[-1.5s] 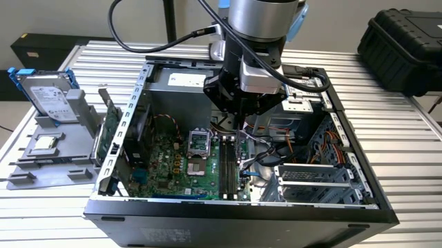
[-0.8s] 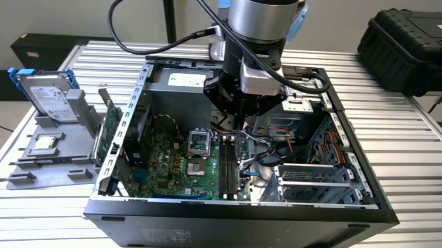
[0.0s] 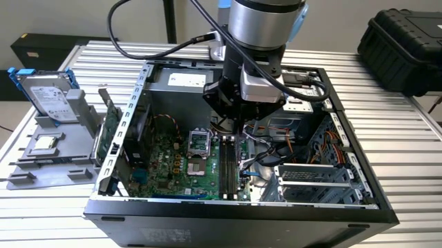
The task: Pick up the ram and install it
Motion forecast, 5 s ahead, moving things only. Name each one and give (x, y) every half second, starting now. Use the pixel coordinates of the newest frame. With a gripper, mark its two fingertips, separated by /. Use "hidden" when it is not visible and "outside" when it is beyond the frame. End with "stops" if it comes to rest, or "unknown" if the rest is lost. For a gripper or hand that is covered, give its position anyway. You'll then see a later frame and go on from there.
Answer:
RAM stick: (238, 145) (238, 147) (238, 149) (237, 151) (237, 153) (236, 156) (236, 157) (235, 158) (235, 160) stops
gripper: (236, 131)/(236, 131) (235, 133)/(235, 133) (235, 135)/(235, 135) (235, 137)/(235, 137) (234, 140)/(234, 140) (234, 143)/(234, 143) (234, 145)/(234, 145) (233, 148)/(233, 148) stops

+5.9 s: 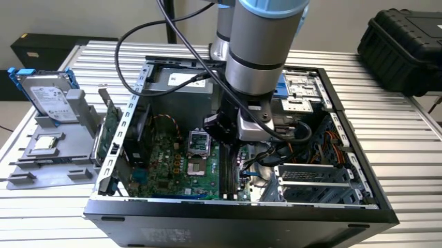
gripper: (232, 154)/(232, 154) (232, 156)/(232, 156) (233, 158)/(233, 158) (235, 160)/(235, 160) stops

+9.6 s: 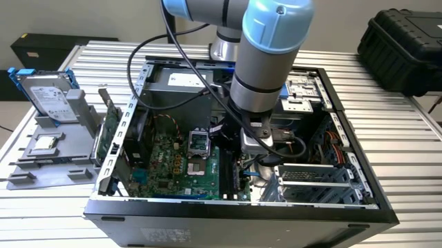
RAM stick: (235, 170) (235, 171) (235, 172) (235, 172) (235, 172) (236, 170) (237, 167) (238, 161) (240, 155) (241, 148) (242, 148)
gripper: (234, 159)/(234, 159) (234, 161)/(234, 161) (234, 161)/(234, 161) (234, 161)/(234, 161) (234, 161)/(234, 161) (234, 161)/(234, 161) (235, 156)/(235, 156) (236, 149)/(236, 149) (238, 143)/(238, 143) (239, 136)/(239, 136) (240, 135)/(240, 135)

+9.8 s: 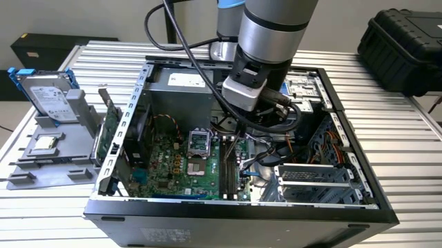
RAM stick: (235, 143) (234, 142) (234, 141) (234, 139) (235, 138) (235, 137) (235, 136) (236, 135) (236, 134) stops

